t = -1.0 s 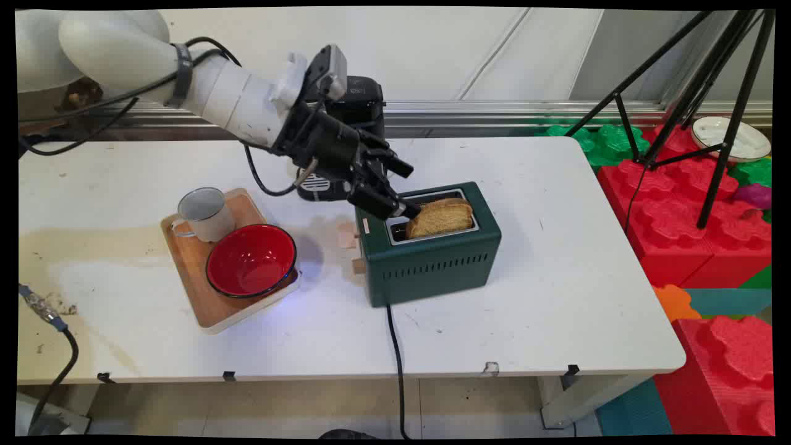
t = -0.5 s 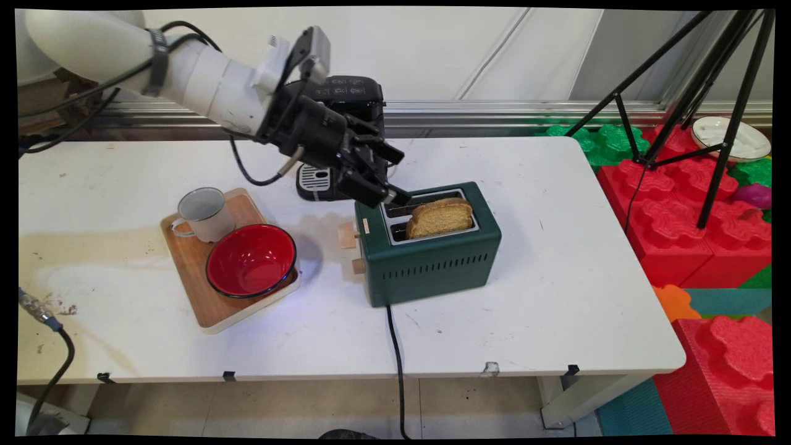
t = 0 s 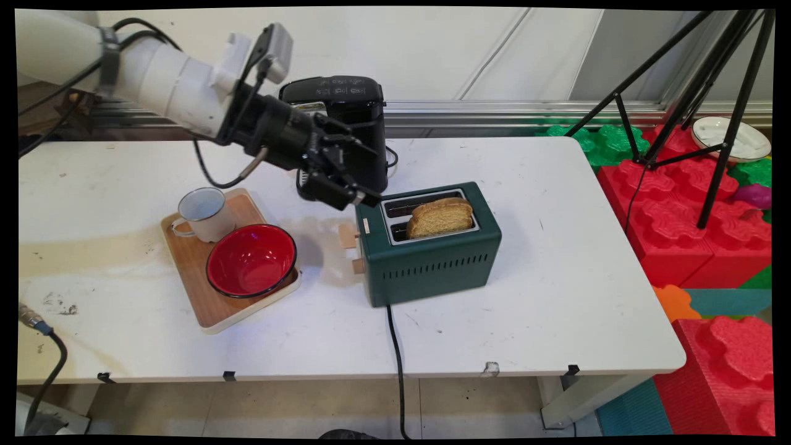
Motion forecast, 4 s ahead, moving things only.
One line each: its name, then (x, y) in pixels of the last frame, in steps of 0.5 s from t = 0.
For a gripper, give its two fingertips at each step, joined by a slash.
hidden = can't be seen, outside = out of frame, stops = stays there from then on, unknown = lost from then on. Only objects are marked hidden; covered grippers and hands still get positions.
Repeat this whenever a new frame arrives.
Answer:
beige toaster lever: (349, 235) (349, 235) (349, 235) (349, 235) (349, 235) (349, 236) (350, 242) (352, 249) (352, 251)
black robot gripper: (378, 201)/(374, 155) (350, 216)/(350, 169) (332, 224)/(334, 193) (333, 220)/(334, 212) (341, 224)/(344, 217) (349, 228)/(351, 222) (353, 235)/(356, 229) (355, 242)/(358, 236) (356, 245)/(358, 239)

